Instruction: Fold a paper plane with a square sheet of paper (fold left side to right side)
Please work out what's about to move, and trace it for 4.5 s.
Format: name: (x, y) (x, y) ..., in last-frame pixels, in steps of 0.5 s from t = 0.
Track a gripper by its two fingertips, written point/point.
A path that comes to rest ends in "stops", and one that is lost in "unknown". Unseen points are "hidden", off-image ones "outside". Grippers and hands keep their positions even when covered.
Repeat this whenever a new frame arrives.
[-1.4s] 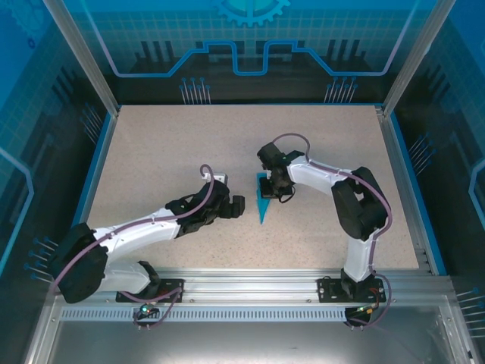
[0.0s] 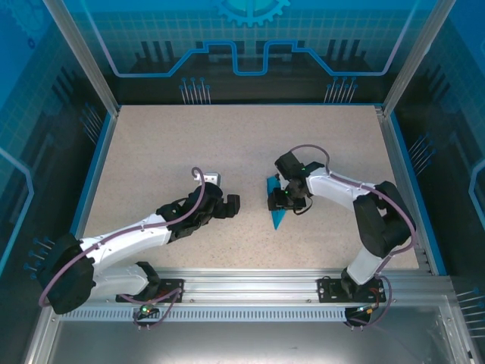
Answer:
blue paper plane: (277, 199) (274, 195) (270, 173) (270, 164) (271, 167) stops
robot's left gripper: (208, 197)/(234, 198) (207, 197)/(234, 198) (207, 196)/(233, 197) (208, 197)/(234, 199) (207, 197)/(233, 199) (169, 179)/(196, 172) (148, 184)/(176, 179) (149, 177)/(176, 175) (157, 172)/(183, 171) (160, 171)/(185, 171)
robot's right gripper: (273, 208)/(285, 208) (273, 207)/(274, 207) (269, 173)/(269, 173) (270, 175)/(270, 175) (269, 174)/(276, 173) (293, 164)/(321, 161) (326, 190)/(353, 190) (313, 172)/(339, 169) stops

